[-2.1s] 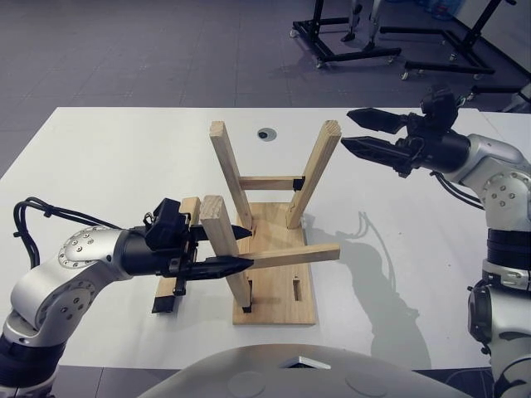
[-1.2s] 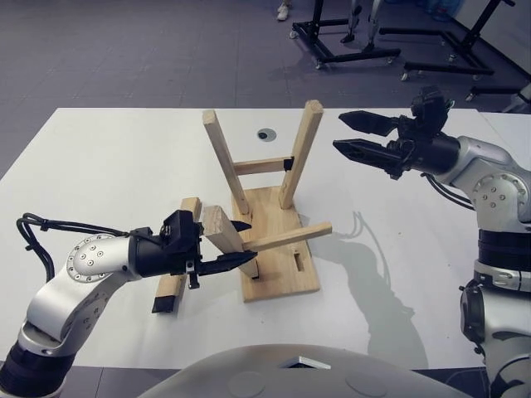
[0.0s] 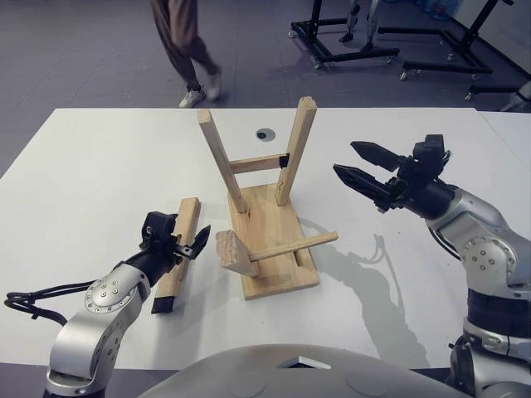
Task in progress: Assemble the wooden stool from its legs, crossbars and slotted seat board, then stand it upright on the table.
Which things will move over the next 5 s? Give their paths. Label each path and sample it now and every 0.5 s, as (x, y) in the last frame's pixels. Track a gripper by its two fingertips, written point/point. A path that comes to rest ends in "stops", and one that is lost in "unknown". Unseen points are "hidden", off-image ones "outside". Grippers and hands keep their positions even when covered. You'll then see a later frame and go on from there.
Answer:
slotted wooden leg: (178, 253) (178, 253) (173, 254) (203, 147) (248, 100) (290, 130) (291, 136) (321, 134) (354, 205) (357, 228) (352, 234)
left gripper: (178, 214)/(211, 225) (161, 245)/(192, 248) (162, 249)/(185, 251) (187, 165)/(210, 177) (223, 129)/(241, 148) (256, 152)/(269, 175) (257, 156)/(270, 179) (221, 137)/(231, 159) (219, 243)/(226, 268) (216, 270)/(224, 292) (209, 269)/(221, 286)
right gripper: (350, 143)/(333, 166) (357, 152)/(335, 170) (361, 149)/(338, 167) (356, 94)/(354, 110) (324, 66)/(337, 87) (279, 73)/(294, 97) (277, 72)/(285, 84) (313, 74)/(315, 98) (335, 165)/(339, 191) (332, 189)/(339, 215) (325, 192)/(334, 217)

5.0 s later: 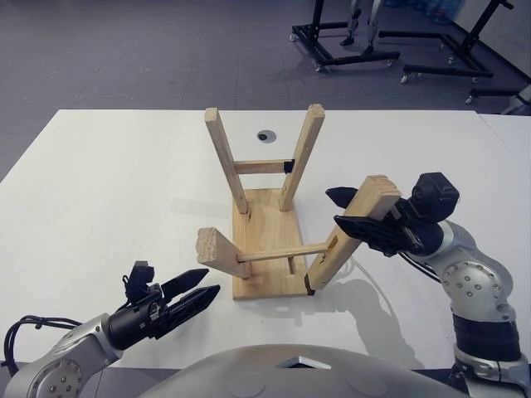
wooden stool assembly: (262, 216) (257, 215) (256, 215) (254, 213) (253, 212) (252, 210) (251, 208) (250, 206) (250, 206) (255, 207) (264, 206)
slotted wooden leg: (352, 234) (347, 237) (343, 242) (337, 244) (326, 240) (320, 237) (315, 235) (312, 234) (312, 234) (321, 231) (338, 221)
left gripper: (209, 269)/(221, 286) (206, 266)/(217, 280) (207, 265)/(218, 278) (209, 266)/(221, 278) (211, 263)/(224, 275) (210, 262)/(223, 274) (209, 262)/(221, 273) (195, 264)/(207, 274) (170, 260)/(188, 271) (181, 248)/(208, 268) (210, 246)/(236, 272)
right gripper: (325, 192)/(334, 217) (329, 201)/(333, 228) (322, 213)/(323, 242) (315, 218)/(316, 249) (300, 215)/(301, 246) (293, 213)/(294, 247) (288, 211)/(289, 250) (310, 194)/(318, 241) (351, 145)/(361, 202) (354, 90)/(352, 158) (352, 73)/(345, 146)

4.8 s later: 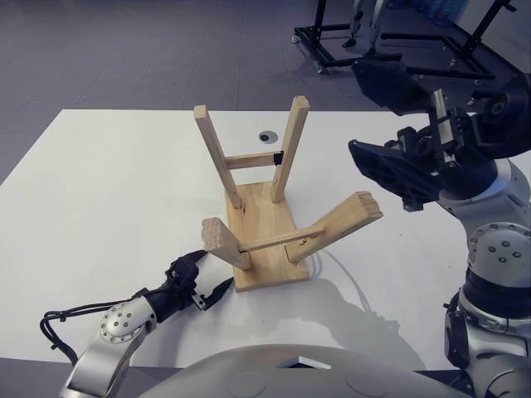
wooden stool assembly: (262, 207) (267, 203) (273, 200) (278, 196) stops
slotted wooden leg: (335, 226) (343, 214) (351, 201) (358, 189) (362, 187) stops
left gripper: (208, 250)/(234, 278) (214, 239)/(240, 263) (219, 228)/(246, 247) (225, 216)/(252, 232) (227, 214)/(254, 229) (226, 211)/(253, 226) (225, 209)/(253, 224) (224, 209)/(252, 224) (200, 220)/(228, 235) (201, 214)/(230, 234) (219, 198)/(247, 223)
right gripper: (352, 64)/(348, 143) (353, 86)/(340, 152) (355, 109)/(332, 162) (357, 131)/(324, 172) (344, 141)/(318, 179) (340, 146)/(313, 184) (337, 148)/(309, 186) (348, 121)/(311, 166) (435, 80)/(382, 111) (452, 121)/(409, 135) (426, 157)/(390, 171)

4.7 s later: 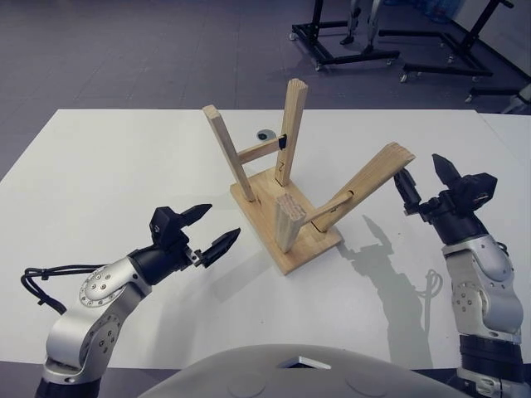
slotted wooden leg: (363, 187) (363, 187) (362, 186) (362, 185) (361, 183) (359, 181) (361, 179) (363, 185) (361, 187) (359, 203) (357, 222)
left gripper: (212, 205)/(241, 228) (223, 194)/(252, 220) (234, 186)/(262, 214) (243, 189)/(270, 222) (251, 191)/(277, 229) (262, 188)/(288, 227) (270, 183)/(297, 224) (273, 181)/(299, 223) (266, 179)/(292, 223) (228, 169)/(258, 209) (183, 158)/(217, 191)
right gripper: (432, 154)/(397, 167) (421, 159)/(386, 174) (412, 163)/(376, 180) (408, 161)/(373, 180) (405, 160)/(370, 180) (401, 156)/(367, 177) (402, 134)/(369, 151) (399, 128)/(367, 142) (397, 131)/(365, 147) (397, 122)/(366, 140) (396, 109)/(369, 132)

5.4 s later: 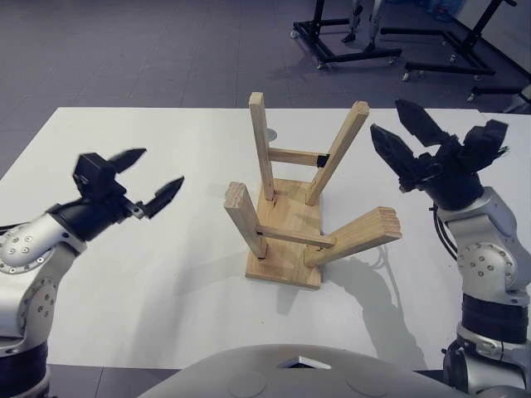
wooden stool assembly: (288, 207) (288, 207) (291, 204) (294, 200) (293, 204) (292, 207) (287, 206) (282, 204) (277, 204) (272, 207) (267, 209)
slotted wooden leg: (355, 237) (355, 237) (358, 230) (359, 224) (349, 237) (340, 250) (318, 247) (297, 243) (273, 241) (247, 242) (221, 244)
left gripper: (147, 149)/(184, 177) (211, 56)/(263, 92) (302, 63)/(360, 102) (313, 119)/(357, 149) (286, 105)/(326, 126) (258, 91)/(295, 104) (235, 77)/(272, 91) (212, 63)/(249, 77) (195, 84)/(229, 101) (188, 159)/(215, 179) (180, 233)/(201, 257)
right gripper: (396, 99)/(371, 124) (383, 79)/(367, 100) (368, 72)/(354, 93) (354, 83)/(356, 115) (340, 121)/(380, 180) (327, 160)/(404, 245) (376, 130)/(418, 187) (425, 99)/(432, 129) (432, 104)/(420, 120) (374, 161)/(367, 187) (317, 217)/(315, 253)

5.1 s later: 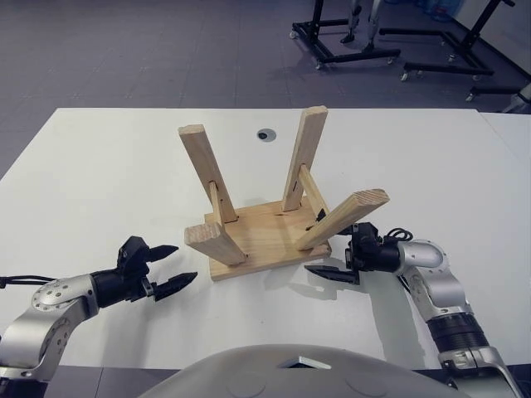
wooden stool assembly: (265, 210) (265, 210) (265, 204) (265, 200) (264, 198) (263, 203) (261, 238) (260, 265) (263, 255) (265, 240) (267, 237)
slotted wooden leg: (216, 244) (216, 244) (217, 236) (216, 229) (214, 223) (210, 219) (198, 228) (190, 232) (200, 219) (212, 204) (214, 202)
left gripper: (178, 248)/(198, 273) (199, 241)/(216, 270) (213, 234)/(236, 258) (218, 232)/(240, 251) (222, 233)/(239, 247) (224, 237)/(236, 248) (213, 255)/(224, 266) (205, 267)/(216, 278) (206, 251)/(220, 263) (192, 238)/(203, 252) (156, 240)/(173, 263)
right gripper: (305, 229)/(304, 266) (306, 226)/(298, 260) (328, 212)/(318, 241) (327, 213)/(317, 237) (318, 217)/(308, 237) (312, 225)/(302, 243) (315, 250)/(307, 268) (317, 268)/(310, 286) (319, 261)/(310, 274) (325, 236)/(317, 247) (358, 201)/(352, 212)

